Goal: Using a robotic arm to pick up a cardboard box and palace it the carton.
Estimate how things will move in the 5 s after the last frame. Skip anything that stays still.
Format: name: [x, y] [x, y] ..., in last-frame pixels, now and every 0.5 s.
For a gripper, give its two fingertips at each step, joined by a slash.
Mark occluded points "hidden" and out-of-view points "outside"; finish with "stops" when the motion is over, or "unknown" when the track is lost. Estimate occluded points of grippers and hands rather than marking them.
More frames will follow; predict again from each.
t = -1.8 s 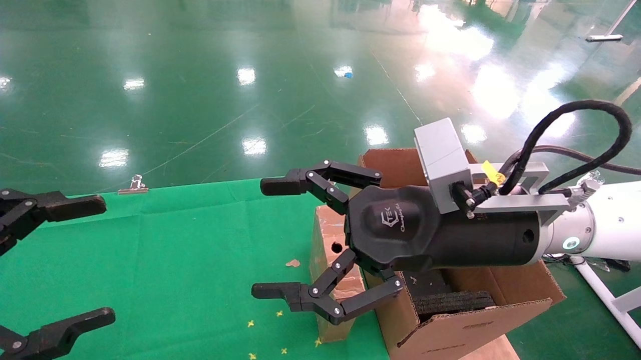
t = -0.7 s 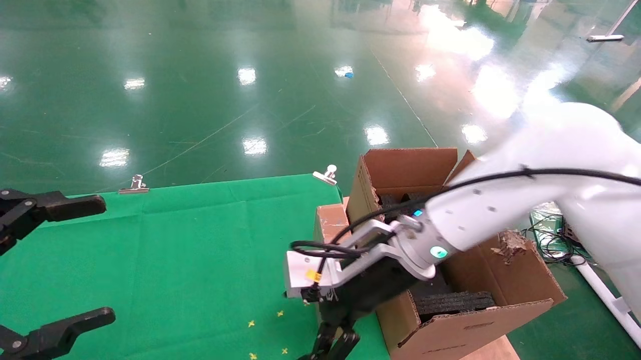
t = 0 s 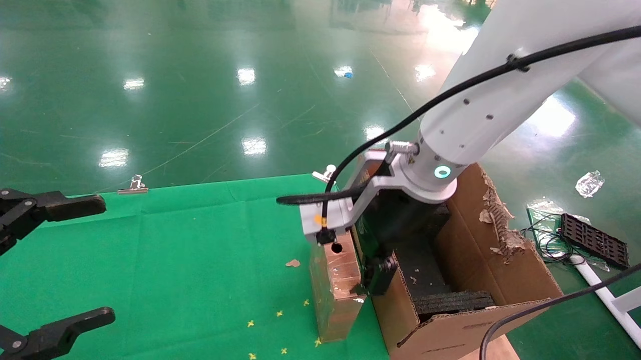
small taped cardboard box: [337, 272] [337, 272] [337, 272] [338, 272] [340, 273] [356, 261] [427, 202] [498, 142] [490, 186] [482, 229] [474, 251]
robot's left gripper: outside/[23, 253] outside/[23, 253] outside/[23, 253] outside/[23, 253] [34, 356]/[30, 257] [49, 329]/[46, 271] [56, 305]/[54, 288] [56, 299]/[55, 294] [56, 306]/[54, 288] [50, 327]/[47, 272] [35, 356]/[31, 257]
robot's right gripper: [342, 297]/[332, 248] [340, 272]/[350, 230] [321, 262]/[351, 240] [322, 275]/[352, 253] [328, 279]/[353, 260] [330, 254]/[344, 243] [386, 121]/[394, 117] [487, 150]/[495, 148] [498, 207]/[506, 206] [490, 237]/[497, 236] [473, 259]/[479, 258]

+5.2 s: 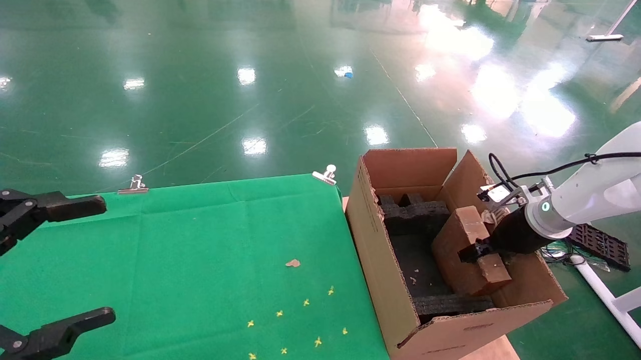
small taped cardboard box: [471, 253] [474, 251] [451, 269] stops
robot's right gripper: [472, 259]/[477, 258] [475, 253]/[485, 251] [462, 217]/[481, 212] [450, 131]/[478, 116] [395, 140]/[419, 119] [333, 178]/[351, 149] [291, 217]/[303, 174] [269, 265]/[275, 198] [267, 300]/[270, 215] [267, 295]/[270, 212] [267, 293]/[270, 211]

